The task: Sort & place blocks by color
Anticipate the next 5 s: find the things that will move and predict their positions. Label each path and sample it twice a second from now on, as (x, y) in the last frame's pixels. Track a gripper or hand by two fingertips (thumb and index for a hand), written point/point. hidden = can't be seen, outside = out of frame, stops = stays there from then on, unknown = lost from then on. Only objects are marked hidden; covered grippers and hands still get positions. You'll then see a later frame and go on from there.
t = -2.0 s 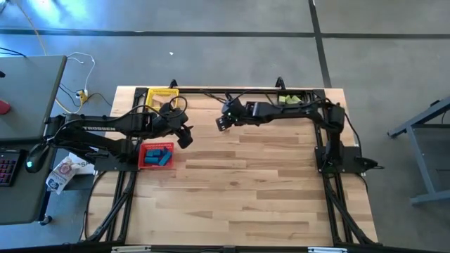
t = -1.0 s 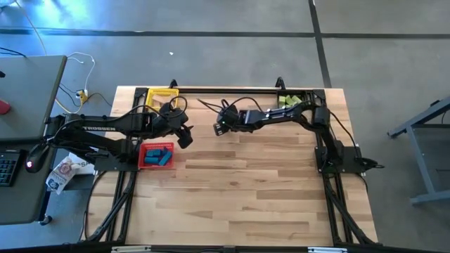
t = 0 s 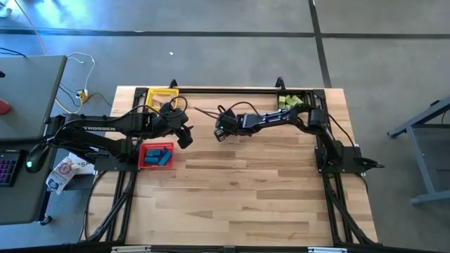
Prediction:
natural wooden block: hidden hidden hidden hidden hidden (193, 131) (192, 131) (190, 131) (189, 131) (188, 116) (181, 96)
robot's left gripper: (188, 118)/(193, 126) (188, 118)/(192, 126) (189, 121)/(191, 130) (191, 127)/(192, 136) (188, 126)/(189, 136) (191, 129)/(192, 140) (195, 128)/(196, 139) (197, 128)/(198, 138) (197, 130)/(198, 135) (192, 118)/(193, 123) (177, 96)/(181, 100)
robot's right gripper: (226, 129)/(230, 127) (218, 134)/(220, 130) (212, 135)/(214, 130) (221, 136)/(222, 131) (229, 127)/(230, 122) (215, 133)/(216, 127) (203, 138)/(203, 132) (202, 137)/(202, 132) (202, 138)/(203, 132) (209, 128)/(210, 117) (220, 119)/(222, 108)

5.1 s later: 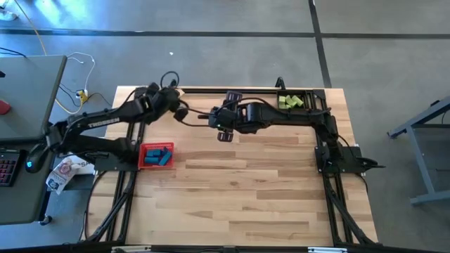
natural wooden block: (179, 92) hidden hidden hidden hidden hidden hidden hidden hidden (161, 103) (161, 103)
robot's left gripper: (174, 95)/(178, 98) (163, 91)/(167, 93) (161, 92)/(165, 95) (158, 94)/(162, 97) (158, 93)/(163, 97) (160, 95)/(166, 100) (182, 103)/(187, 109) (185, 119)/(189, 125) (184, 135)/(186, 142) (179, 144)/(179, 152) (170, 142)/(169, 151)
robot's right gripper: (221, 118)/(223, 107) (220, 118)/(223, 107) (220, 118)/(223, 107) (221, 118)/(224, 108) (222, 120)/(224, 110) (227, 122)/(229, 111) (233, 126)/(236, 116) (236, 137)/(237, 128) (240, 144)/(243, 135) (258, 142)/(261, 133) (277, 141)/(277, 132)

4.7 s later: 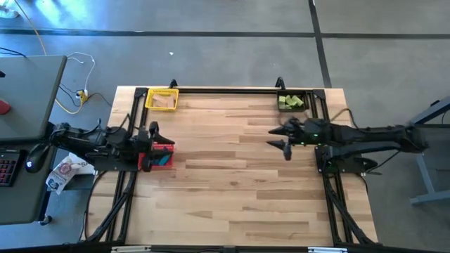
human hand: outside outside outside outside outside outside outside outside (0, 213)/(1, 204) (21, 158)/(33, 149) (22, 158)/(32, 149)
robot's right gripper: (266, 142)/(267, 133) (283, 144)/(281, 135) (284, 148)/(283, 138) stops

